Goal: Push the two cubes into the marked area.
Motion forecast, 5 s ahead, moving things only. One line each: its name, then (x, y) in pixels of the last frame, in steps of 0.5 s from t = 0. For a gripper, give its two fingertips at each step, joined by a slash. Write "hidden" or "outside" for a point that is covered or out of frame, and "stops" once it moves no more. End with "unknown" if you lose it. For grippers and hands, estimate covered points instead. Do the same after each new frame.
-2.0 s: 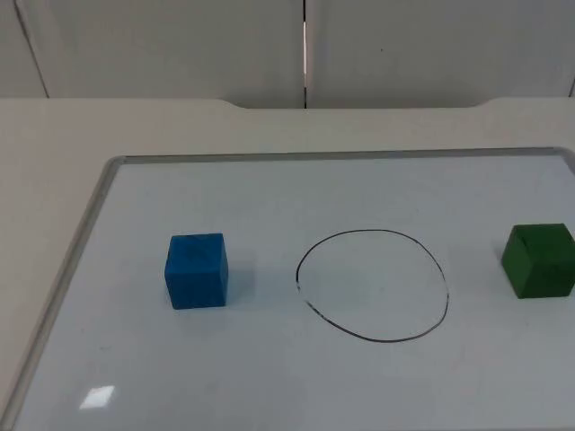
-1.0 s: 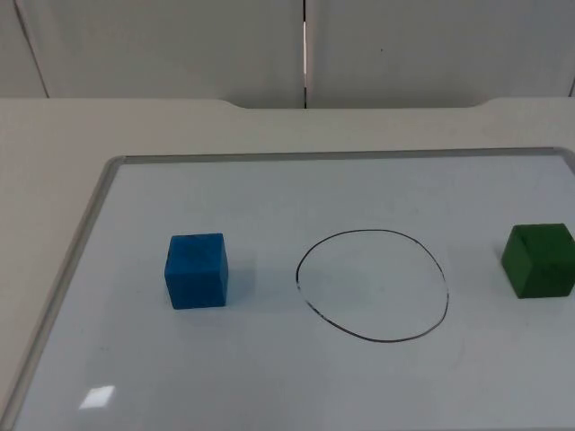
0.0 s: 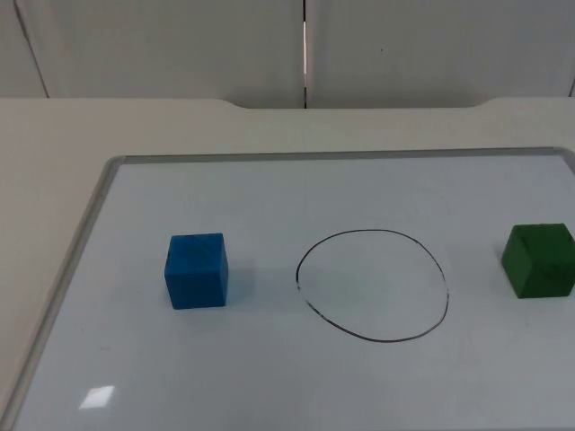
blue cube: (197, 271) (197, 271) (197, 271) (197, 271) (197, 271) (197, 271) (197, 271) (198, 271) (209, 272) (225, 272) (238, 272)
robot's left gripper: outside outside (14, 130)/(23, 126) (87, 187)/(87, 187) (93, 243)/(93, 243) (113, 264)/(113, 264) (149, 300)/(149, 300) (169, 282)/(169, 282) (180, 284)/(180, 284) (193, 282)/(193, 282) (211, 280)/(211, 280)

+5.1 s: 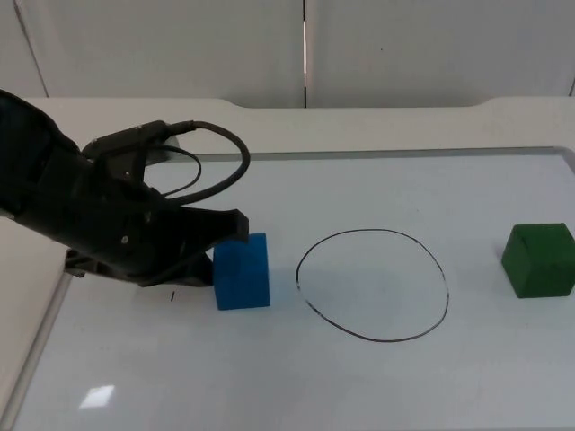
blue cube: (241, 272) (247, 271) (257, 271) (261, 271) (277, 269) (285, 268) (293, 267) (308, 267) (324, 267) (340, 267) (347, 267)
robot's left gripper: (212, 279)/(212, 279) (217, 277)/(217, 277) (225, 273)/(225, 273) (225, 275)/(225, 275) (246, 280)/(246, 280) (261, 271)/(261, 271) (263, 269)/(263, 269) (279, 259)/(279, 259) (297, 267)/(297, 267) (312, 274)/(312, 274) (318, 272)/(318, 272)

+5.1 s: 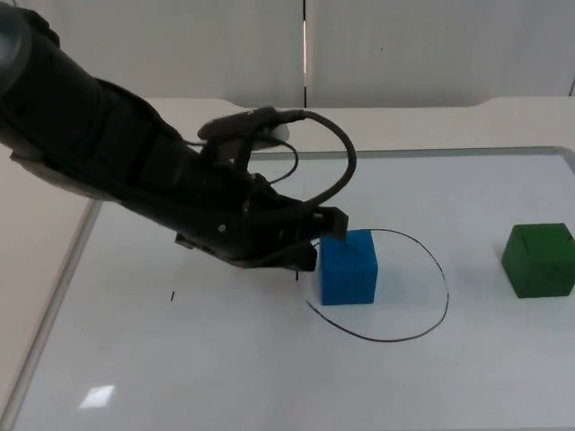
robot's left gripper: (317, 269)/(317, 269) (292, 106)/(292, 106) outside outside outside outside outside outside outside stops

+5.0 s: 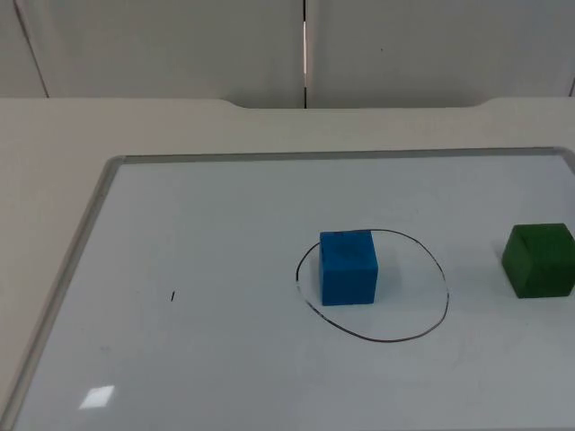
green cube: (541, 260) (541, 260) (541, 260) (537, 260) (534, 259) (529, 259) (518, 258) (511, 257) (502, 257) (496, 257) (481, 259)
robot's right gripper: outside outside outside outside outside outside outside outside (573, 240)/(573, 240) (563, 241)/(563, 241) (539, 241)/(540, 241)

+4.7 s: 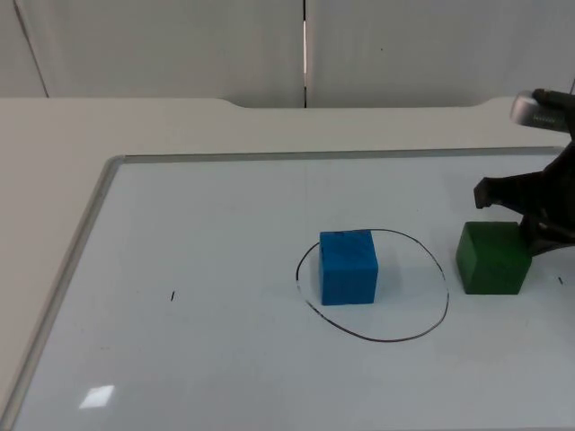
green cube: (493, 258) (473, 260) (457, 265) (446, 268) (420, 271) (416, 273) stops
robot's right gripper: (561, 241)/(561, 241) (539, 240)/(540, 240) (523, 245)/(523, 245) (514, 255)/(514, 255) (488, 256)/(488, 256) (480, 258)/(480, 258) (484, 249)/(484, 249) (566, 55)/(566, 55) outside outside outside

